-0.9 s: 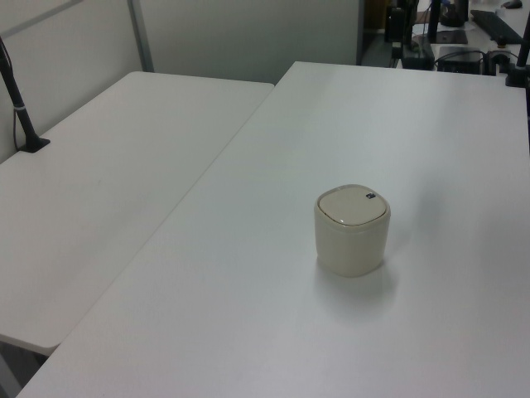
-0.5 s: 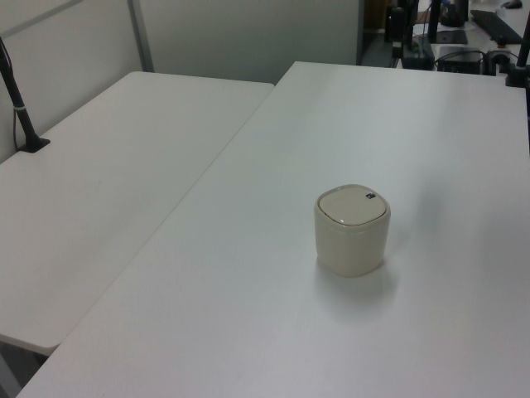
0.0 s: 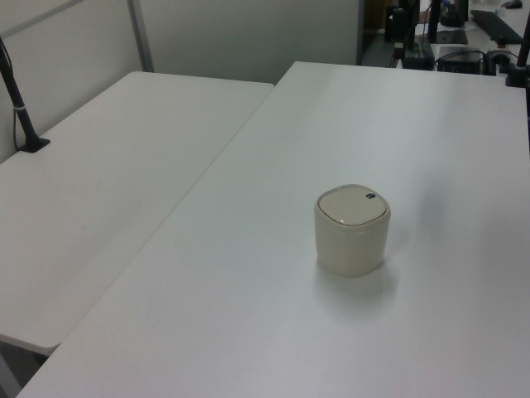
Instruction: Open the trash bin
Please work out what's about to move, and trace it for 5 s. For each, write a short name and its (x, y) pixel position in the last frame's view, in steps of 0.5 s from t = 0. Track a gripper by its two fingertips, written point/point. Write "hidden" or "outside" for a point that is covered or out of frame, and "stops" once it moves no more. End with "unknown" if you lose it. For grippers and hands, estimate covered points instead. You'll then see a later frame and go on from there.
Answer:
gripper: (410, 44)/(401, 58) (412, 45)/(403, 59) (410, 53)/(404, 62) (405, 64)/(404, 66) (391, 92)/(391, 93) (377, 144)/(379, 146) (375, 183)/(376, 185) (370, 194)/(372, 195) (375, 170)/(376, 172) (394, 90)/(395, 93) (417, 37)/(412, 51)

